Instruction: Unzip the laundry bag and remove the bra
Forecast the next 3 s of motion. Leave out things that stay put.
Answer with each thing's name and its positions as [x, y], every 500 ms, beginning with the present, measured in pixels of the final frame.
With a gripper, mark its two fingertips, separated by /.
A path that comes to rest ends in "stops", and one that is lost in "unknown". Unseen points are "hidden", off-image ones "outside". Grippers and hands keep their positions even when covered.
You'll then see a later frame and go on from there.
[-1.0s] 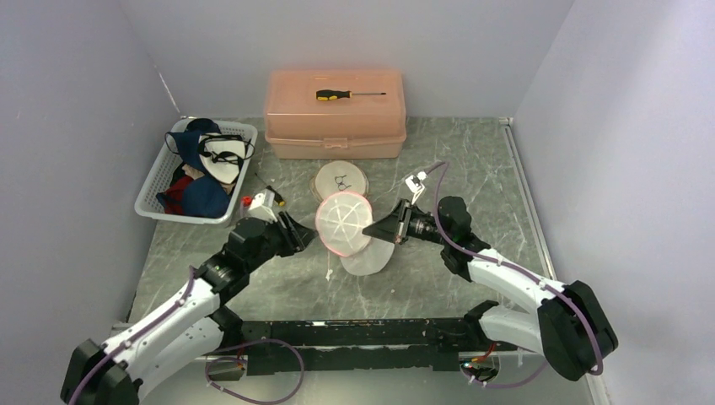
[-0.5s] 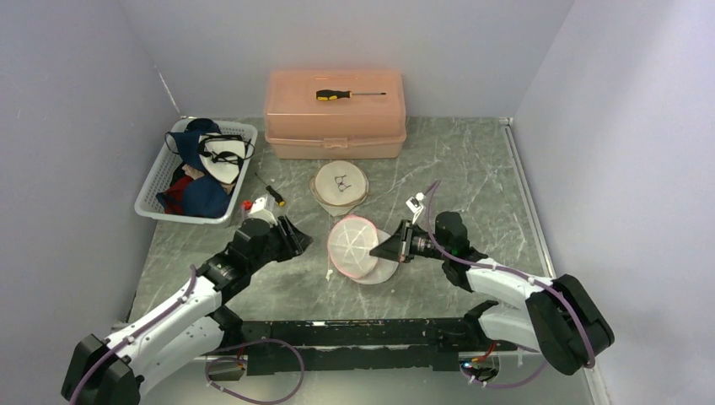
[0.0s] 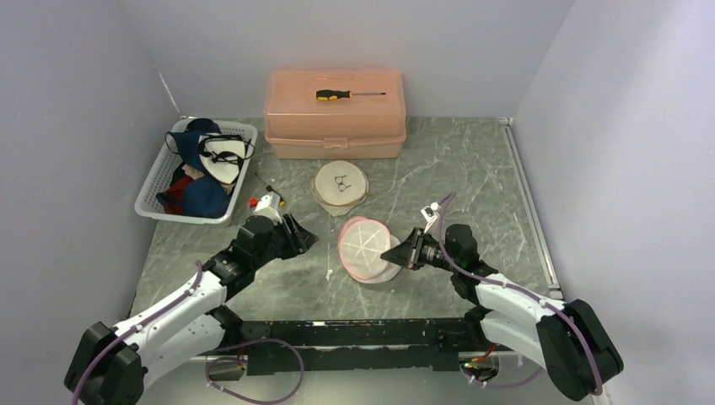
robot's left gripper: [305, 240]/[317, 237] [325, 242]/[335, 241] [368, 241]/[377, 243] [370, 251]/[379, 252] [368, 251]/[377, 252] [367, 255]/[376, 256] [335, 220]/[361, 225]
robot's right gripper: [382, 255]/[382, 255] [392, 258]/[392, 258] [393, 259]/[404, 264] [400, 239]/[413, 242] [387, 256]/[390, 257] [387, 265]/[391, 266] [410, 207]/[428, 208]

